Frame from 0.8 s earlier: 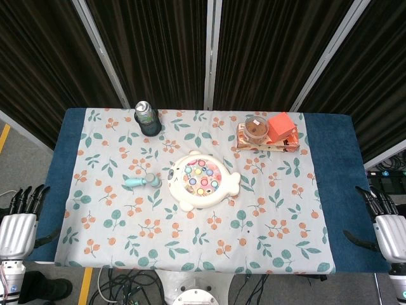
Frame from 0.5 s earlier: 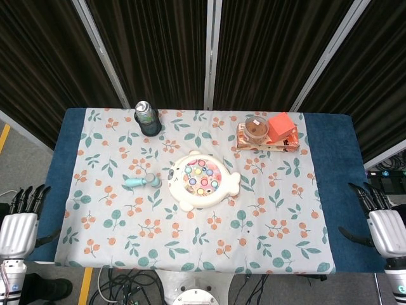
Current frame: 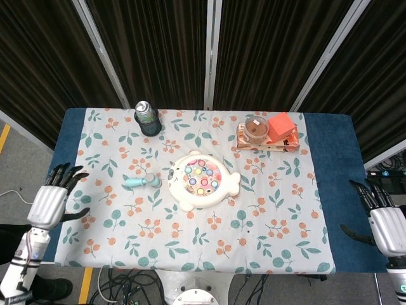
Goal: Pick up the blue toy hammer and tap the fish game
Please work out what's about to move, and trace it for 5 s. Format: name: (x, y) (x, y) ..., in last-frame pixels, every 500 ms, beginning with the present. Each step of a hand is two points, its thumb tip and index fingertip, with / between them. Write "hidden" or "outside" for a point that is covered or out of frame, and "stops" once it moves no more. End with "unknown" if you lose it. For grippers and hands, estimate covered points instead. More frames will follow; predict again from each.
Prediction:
blue toy hammer: (144, 181) (144, 181) (144, 181) (144, 181) (144, 181) (143, 180) (142, 174) (154, 169) (169, 166) (181, 165) (177, 162)
left robot hand: (89, 208)/(89, 174) (131, 188)/(138, 161) (139, 187)/(144, 167) (147, 186)/(150, 173) (147, 186)/(150, 173) (147, 184)/(149, 172) (145, 179)/(147, 168) (156, 173)/(156, 163) (170, 170)/(171, 161) (182, 169)/(183, 160) (179, 166)/(180, 157)

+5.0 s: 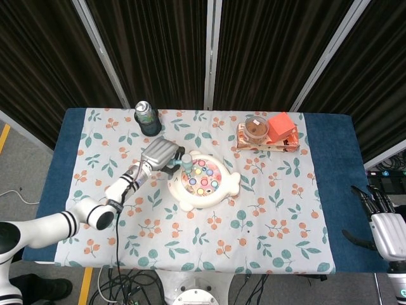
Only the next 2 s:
blue toy hammer: (177, 162) (176, 165) (154, 173) (145, 180) (143, 181)
left robot hand: (179, 166)/(180, 157) (178, 168)/(180, 159) (157, 177)/(155, 166) (147, 185)/(148, 174) (146, 186)/(147, 175)

